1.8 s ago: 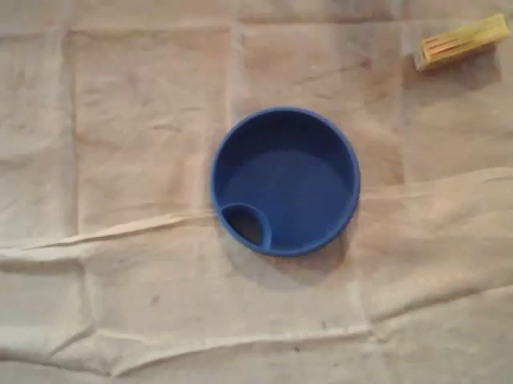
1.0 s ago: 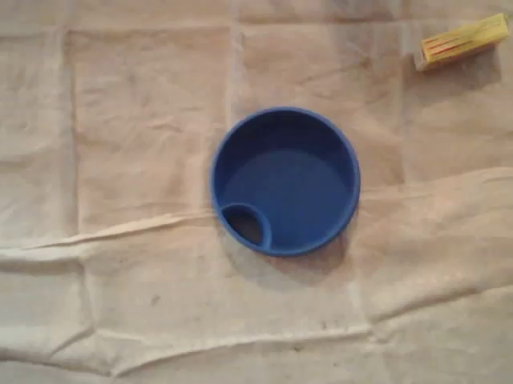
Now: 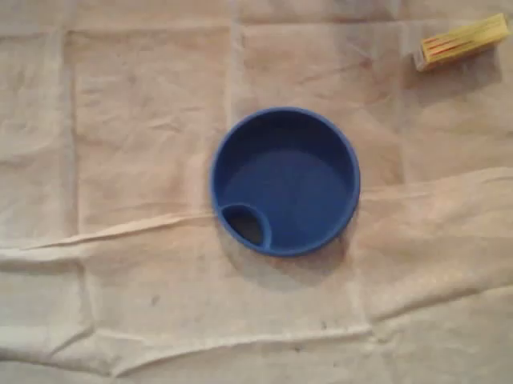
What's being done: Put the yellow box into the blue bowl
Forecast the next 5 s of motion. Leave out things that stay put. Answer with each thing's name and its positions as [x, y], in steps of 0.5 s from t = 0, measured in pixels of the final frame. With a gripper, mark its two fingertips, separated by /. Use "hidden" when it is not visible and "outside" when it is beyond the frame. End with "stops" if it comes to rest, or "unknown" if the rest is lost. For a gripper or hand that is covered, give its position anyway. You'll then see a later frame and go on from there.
black robot gripper: outside outside outside outside [493, 12]/[491, 1] [502, 24]/[493, 7] [508, 35]/[494, 13] [504, 37]/[492, 16] [501, 40]/[489, 20] stops

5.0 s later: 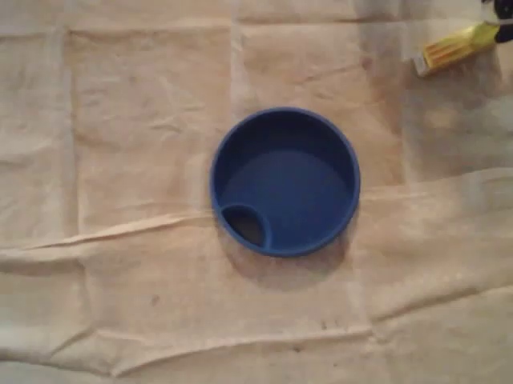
yellow box: [463, 45] [463, 45] [461, 43] [455, 48] [412, 86] [312, 132] [284, 150] [289, 178] [299, 190] stops
black robot gripper: [498, 41]/[487, 22] [499, 51]/[488, 23] [497, 44]/[488, 23] [492, 46]/[486, 29] [453, 87]/[452, 68] [348, 140]/[351, 119] [311, 163]/[317, 143] [289, 186]/[303, 152] [289, 185]/[302, 153] [353, 114]/[360, 93] [414, 50]/[417, 34]

